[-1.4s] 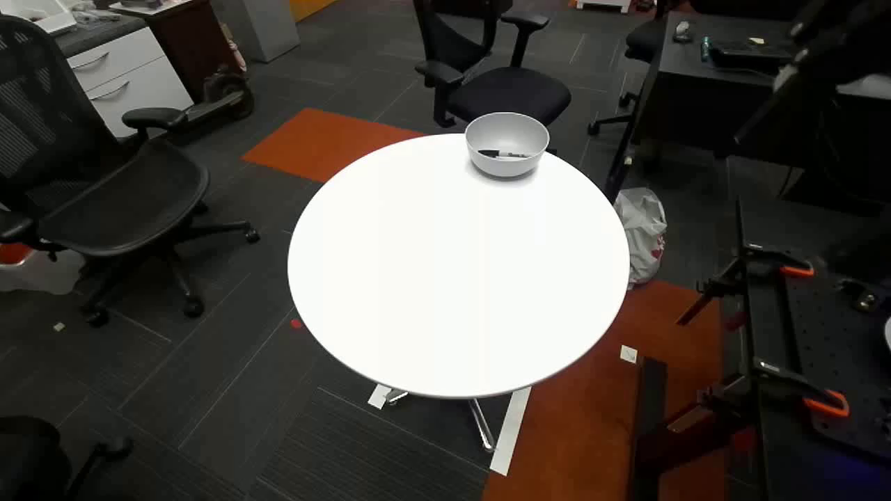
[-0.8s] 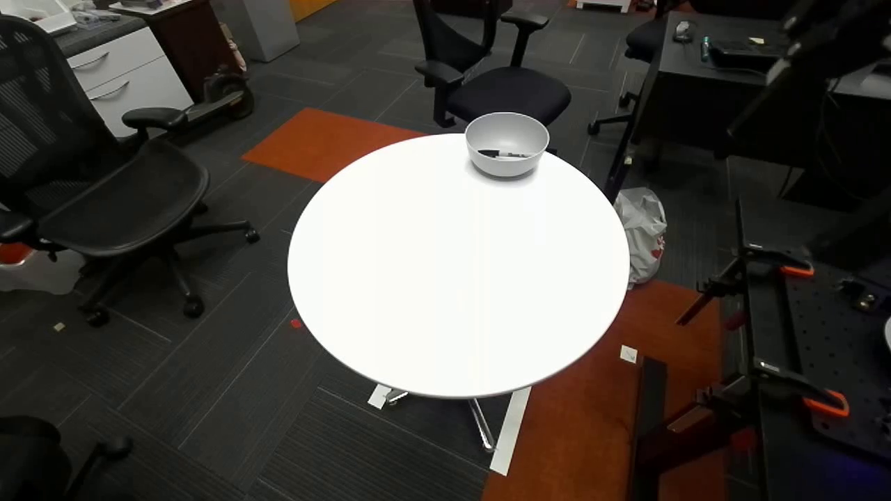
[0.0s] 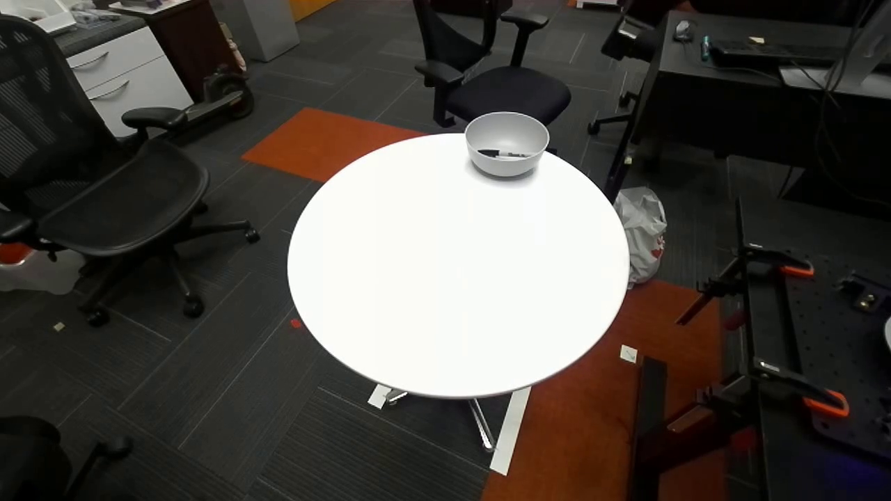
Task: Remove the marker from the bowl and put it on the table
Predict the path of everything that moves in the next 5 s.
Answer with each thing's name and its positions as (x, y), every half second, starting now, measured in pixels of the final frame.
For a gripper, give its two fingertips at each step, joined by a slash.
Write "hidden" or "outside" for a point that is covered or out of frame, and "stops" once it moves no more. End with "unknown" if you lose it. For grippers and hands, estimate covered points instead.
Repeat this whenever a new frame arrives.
gripper: (622, 4)/(609, 51) (587, 19)/(578, 55) (575, 23)/(565, 58) (576, 37)/(567, 71) (561, 72)/(557, 106) (547, 94)/(540, 126) (527, 105)/(519, 135) (515, 117)/(507, 145) (510, 129)/(502, 156) (506, 143)/(501, 161) (500, 149)/(499, 154)

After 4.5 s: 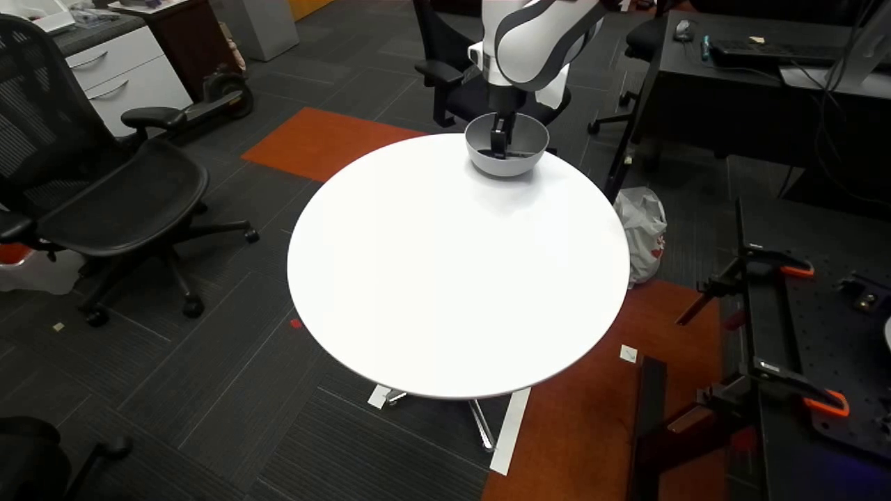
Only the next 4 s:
black and grey marker: (507, 154) (506, 150) (504, 130) (503, 93) (508, 184) (537, 244) (538, 254) (536, 264) (536, 264)
gripper: (507, 142)/(501, 161) (500, 149)/(499, 154) (496, 130)/(495, 134) (490, 89)/(488, 94) (494, 180)/(493, 187) (526, 243)/(524, 250) (528, 247)/(525, 256) (533, 206)/(523, 239) (579, 147)/(572, 196)

